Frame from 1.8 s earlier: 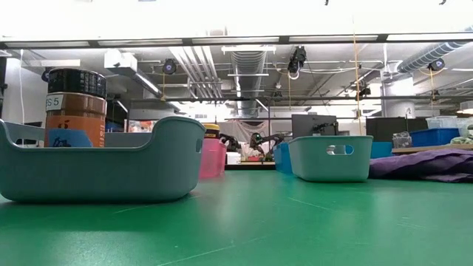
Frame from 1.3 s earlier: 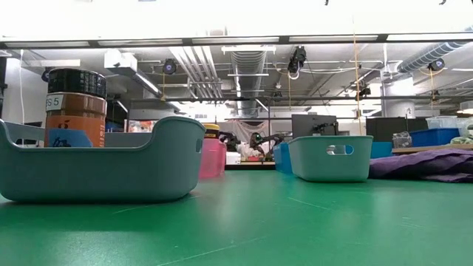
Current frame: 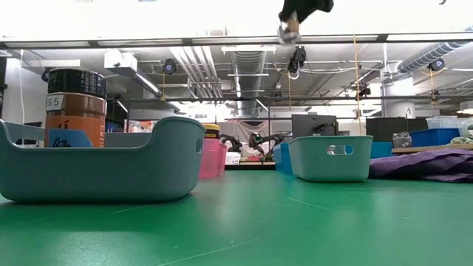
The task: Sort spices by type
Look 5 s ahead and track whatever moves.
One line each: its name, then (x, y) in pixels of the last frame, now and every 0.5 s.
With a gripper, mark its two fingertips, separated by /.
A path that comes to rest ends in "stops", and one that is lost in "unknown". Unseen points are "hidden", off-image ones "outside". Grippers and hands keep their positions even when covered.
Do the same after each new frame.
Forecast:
small clear jar of brown spice: (289, 30) (315, 93) (337, 147) (336, 156) (335, 159) (334, 159) (333, 160) (333, 160) hidden hidden hidden
robot's right gripper: (283, 21)/(289, 28) (308, 83)/(316, 91) (327, 140)/(337, 143) (324, 147)/(334, 149) (323, 147)/(336, 150) (302, 96)/(315, 106) (300, 115)/(300, 115) (320, 140)/(320, 140) (295, 123)/(295, 123) (287, 141)/(287, 141) (281, 125)/(281, 125)

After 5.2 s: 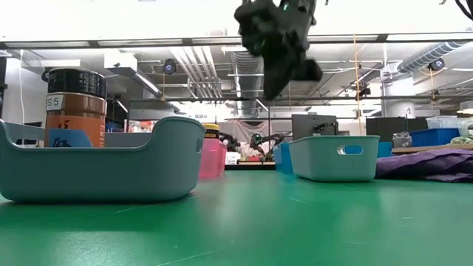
robot's right gripper: (269, 100)/(269, 100) (334, 19)/(334, 19) outside outside outside outside outside outside/(300, 24) (206, 10)/(224, 37) (196, 15)/(215, 40) outside

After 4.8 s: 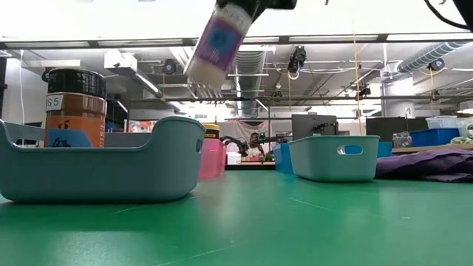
robot's right gripper: (228, 9)/(243, 29) outside outside outside outside outside outside outside outside outside outside

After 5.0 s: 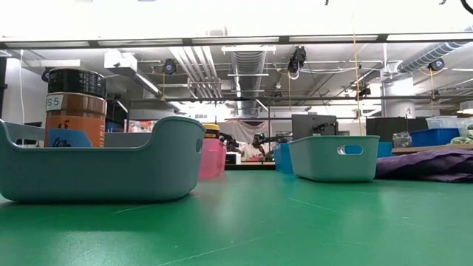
spice bottle with purple label: hidden hidden hidden hidden hidden hidden (144, 33) (147, 63) (150, 92) (153, 122) (157, 125)
robot's left gripper: outside outside outside outside outside outside (167, 8)/outside (167, 58)/(166, 38) (166, 77)/(166, 61) (166, 92)/(166, 80) (171, 106)/(174, 95)

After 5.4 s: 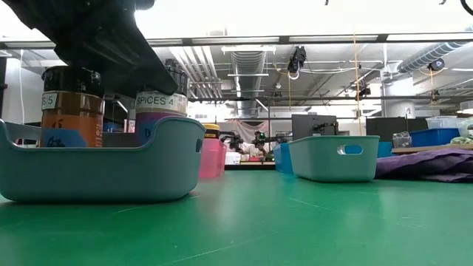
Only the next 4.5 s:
robot's left gripper: (168, 109)/(171, 96) (165, 114)/(170, 97) (164, 112)/(169, 94) (157, 95)/(159, 71) (149, 72)/(146, 38) (149, 23)/outside (152, 5)/outside (154, 6)/outside (154, 6)/outside (156, 8)/outside

